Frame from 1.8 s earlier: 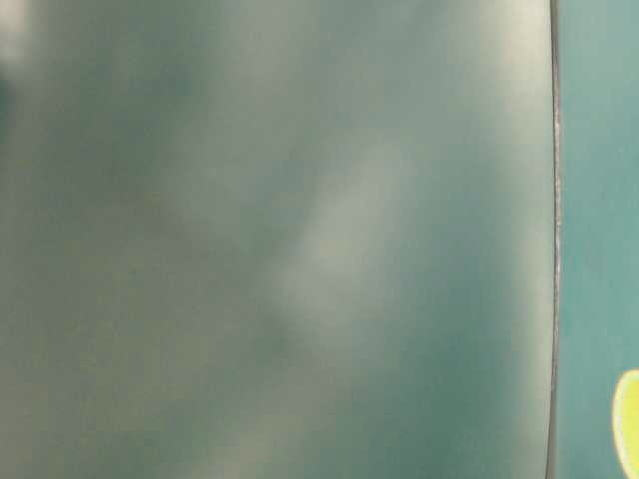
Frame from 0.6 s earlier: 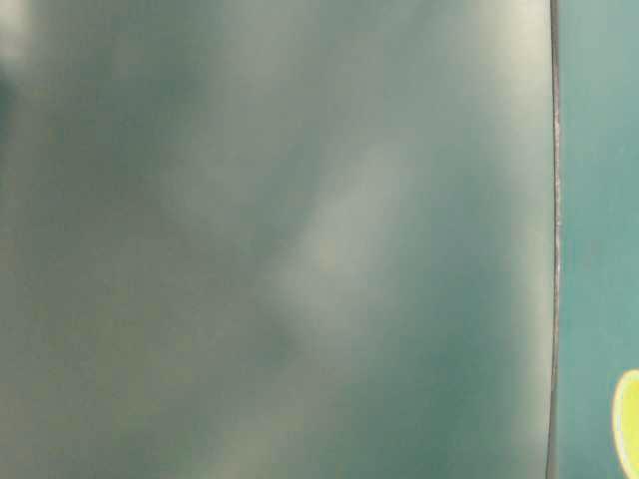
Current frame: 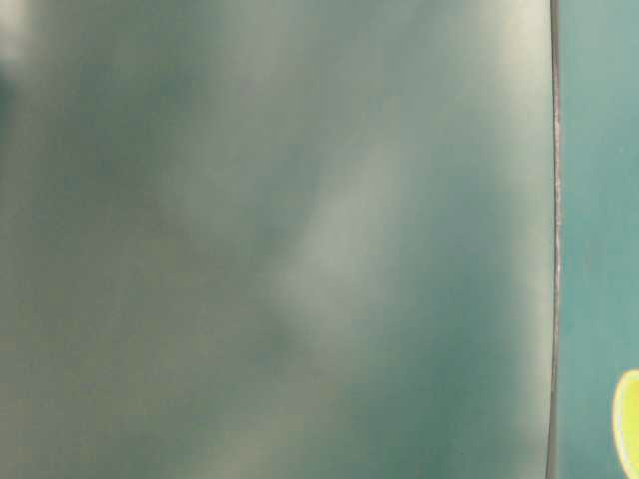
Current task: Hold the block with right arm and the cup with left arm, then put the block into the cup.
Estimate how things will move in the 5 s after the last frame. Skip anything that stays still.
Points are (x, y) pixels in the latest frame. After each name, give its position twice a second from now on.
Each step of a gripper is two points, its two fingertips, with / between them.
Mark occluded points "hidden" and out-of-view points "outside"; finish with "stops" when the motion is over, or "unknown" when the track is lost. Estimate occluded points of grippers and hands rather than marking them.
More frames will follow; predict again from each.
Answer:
orange block: hidden hidden hidden hidden hidden hidden hidden hidden hidden (636, 90) (554, 133)
yellow cup: (633, 424) (633, 424) (633, 422) (632, 420) (632, 408) (633, 390) (631, 382) (631, 382) (628, 383) stops
left gripper: outside (376, 1)/(360, 7) (475, 16)/(453, 28) (574, 30)/(546, 49) (624, 41)/(605, 61) (637, 50)/(635, 68) outside outside outside (637, 92)/(637, 94) (566, 142)/(559, 142)
right gripper: outside outside outside (637, 477)/(634, 465) (637, 458)/(636, 438) (637, 421)/(637, 395) (637, 406)/(637, 385) stops

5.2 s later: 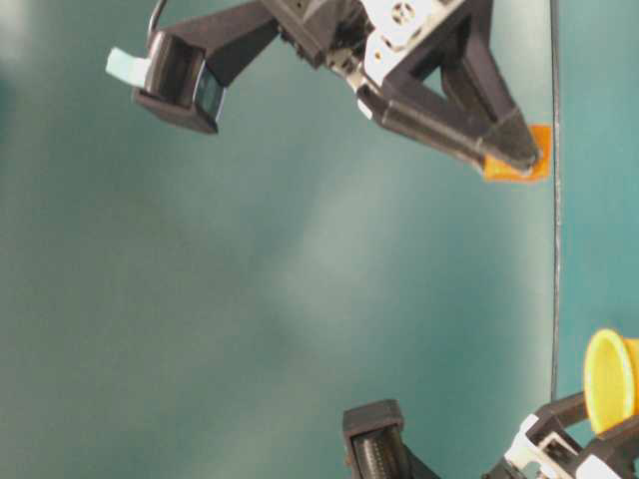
orange block: (517, 153) (500, 260) (482, 311) (483, 312) (482, 312) hidden hidden hidden hidden hidden hidden
yellow cup: (623, 382) (618, 365) (609, 323) (607, 318) stops
left gripper: (534, 164)/(523, 164) (515, 277)/(504, 273) (497, 330)/(487, 325) (498, 331)/(488, 325) (499, 330)/(488, 327) (501, 327)/(489, 331) stops
right gripper: (637, 403)/(637, 385) (637, 379)/(636, 365) (637, 331)/(619, 324) (637, 326)/(616, 319) stops

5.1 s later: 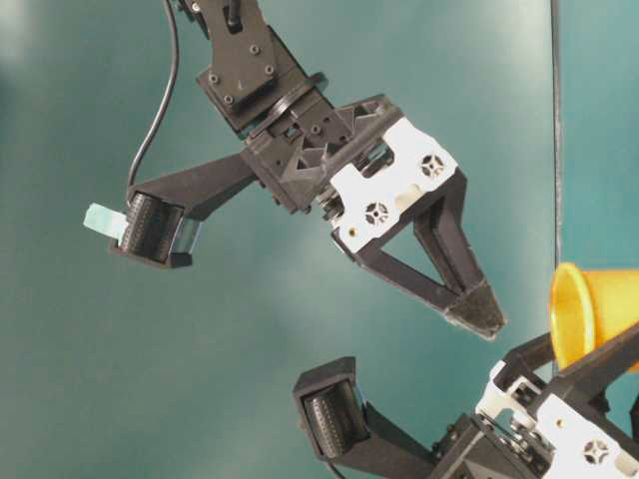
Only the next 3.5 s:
left gripper: (501, 327)/(489, 333) (501, 327)/(489, 333) (496, 331)/(484, 337) (486, 338)/(476, 344) (483, 341)/(472, 347) (496, 330)/(486, 337) stops

